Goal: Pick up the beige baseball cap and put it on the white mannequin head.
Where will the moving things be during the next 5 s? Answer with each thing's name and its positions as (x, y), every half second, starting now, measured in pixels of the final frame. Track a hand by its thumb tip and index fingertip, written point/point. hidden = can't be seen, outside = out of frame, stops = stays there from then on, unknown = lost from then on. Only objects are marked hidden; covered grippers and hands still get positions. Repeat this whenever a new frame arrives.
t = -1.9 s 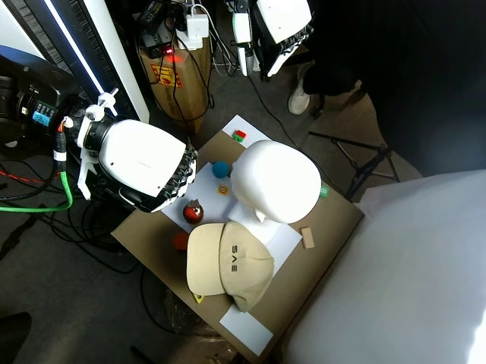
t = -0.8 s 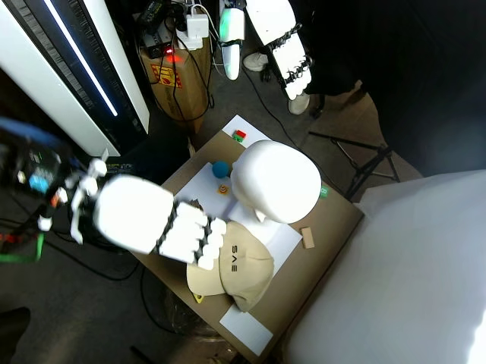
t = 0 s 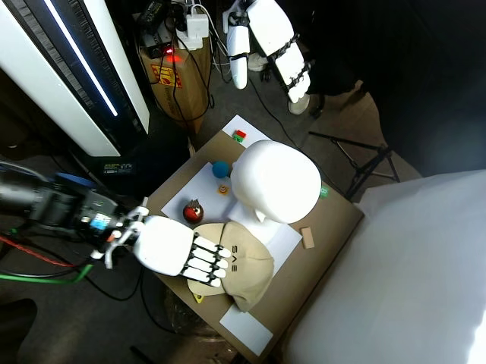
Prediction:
beige baseball cap: (230, 263) (231, 264) (232, 264) (232, 265) (231, 267) (234, 270) (243, 276) (251, 282) (265, 278) (300, 235) (308, 198)
left white robot hand: (199, 244)/(229, 253) (208, 240)/(240, 248) (214, 239)/(247, 246) (215, 243)/(246, 249) (217, 247)/(238, 249) (225, 253)/(242, 252) (241, 259)/(262, 261) (256, 265)/(281, 271) (272, 258)/(300, 265) (298, 201)/(320, 197) (300, 150)/(317, 138)
right white robot hand: (241, 87)/(294, 102) (232, 98)/(285, 113) (223, 108)/(276, 124) (215, 117)/(265, 135) (233, 123)/(283, 136) (245, 126)/(294, 137) (246, 126)/(295, 136) (247, 125)/(295, 135) (248, 124)/(297, 135) (249, 123)/(298, 132) (250, 121)/(300, 130)

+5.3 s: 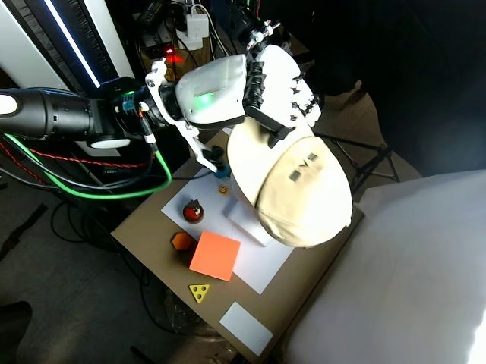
beige baseball cap: (290, 183) (273, 180) (267, 173) (265, 172) (265, 171) (266, 172) (266, 172) (263, 172) stops
left white robot hand: (279, 125)/(295, 110) (248, 129)/(261, 117) (237, 127)/(251, 114) (235, 127)/(248, 115) (232, 126)/(245, 115) (227, 120)/(246, 113) (216, 113)/(250, 110) (200, 114)/(238, 121) (180, 115)/(224, 135) (169, 126)/(203, 153) (177, 140)/(192, 152)
right white robot hand: (250, 120)/(302, 129) (252, 116)/(302, 130) (253, 118)/(302, 129) (256, 117)/(303, 126) (259, 116)/(303, 125) (259, 116)/(303, 125) (264, 117)/(308, 126) (275, 121)/(323, 128) (284, 121)/(335, 128) (280, 109)/(321, 106) (273, 94)/(299, 86)

